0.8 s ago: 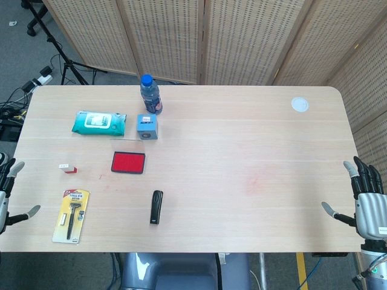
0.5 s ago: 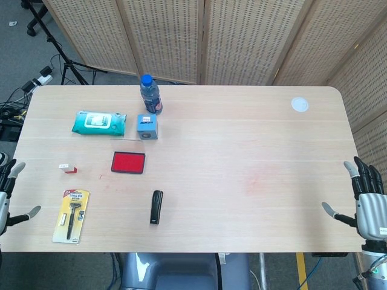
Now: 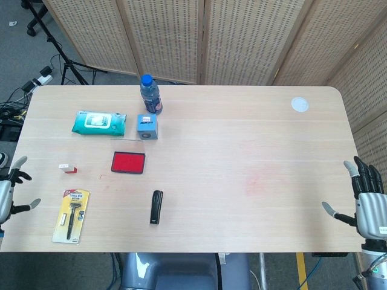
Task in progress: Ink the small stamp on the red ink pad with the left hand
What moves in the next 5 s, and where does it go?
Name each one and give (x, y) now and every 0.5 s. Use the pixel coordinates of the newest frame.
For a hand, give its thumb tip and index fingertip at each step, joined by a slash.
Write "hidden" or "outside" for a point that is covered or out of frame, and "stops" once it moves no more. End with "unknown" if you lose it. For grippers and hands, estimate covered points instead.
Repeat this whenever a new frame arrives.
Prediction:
small white and red stamp: (68, 169) (68, 169) (68, 169) (68, 169) (68, 169) (68, 169) (70, 167) (93, 161) (109, 159) (118, 159) (121, 160)
left robot hand: (41, 199)/(27, 156) (48, 179)/(44, 153) (60, 169)/(59, 157) (63, 169)/(63, 159) (65, 170)/(65, 161) (66, 169)/(65, 164) (67, 167)/(67, 163) (90, 162)/(90, 157) (106, 160)/(107, 155) (116, 160)/(117, 155) (120, 161)/(121, 156)
right robot hand: (322, 202)/(345, 161) (321, 201)/(341, 160) (321, 200)/(342, 160) (322, 200)/(343, 159) (323, 199)/(343, 159) (323, 199)/(345, 159) (324, 199)/(345, 159) (325, 199)/(347, 158) (326, 198)/(348, 158) stops

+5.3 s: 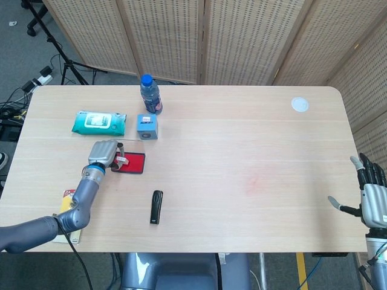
small white and red stamp: (123, 161) (123, 161) (123, 160) (123, 160) (123, 160) (116, 158) (93, 159) (80, 163) (78, 166) (86, 164) (86, 163)
left robot hand: (122, 162)/(123, 156) (122, 161)/(123, 156) (122, 161)/(123, 156) (122, 161)/(123, 156) (122, 161)/(122, 156) (114, 159)/(115, 154) (92, 160)/(92, 155) (79, 164)/(79, 158) (77, 167)/(77, 162) (77, 168)/(79, 158) (77, 163)/(79, 154)

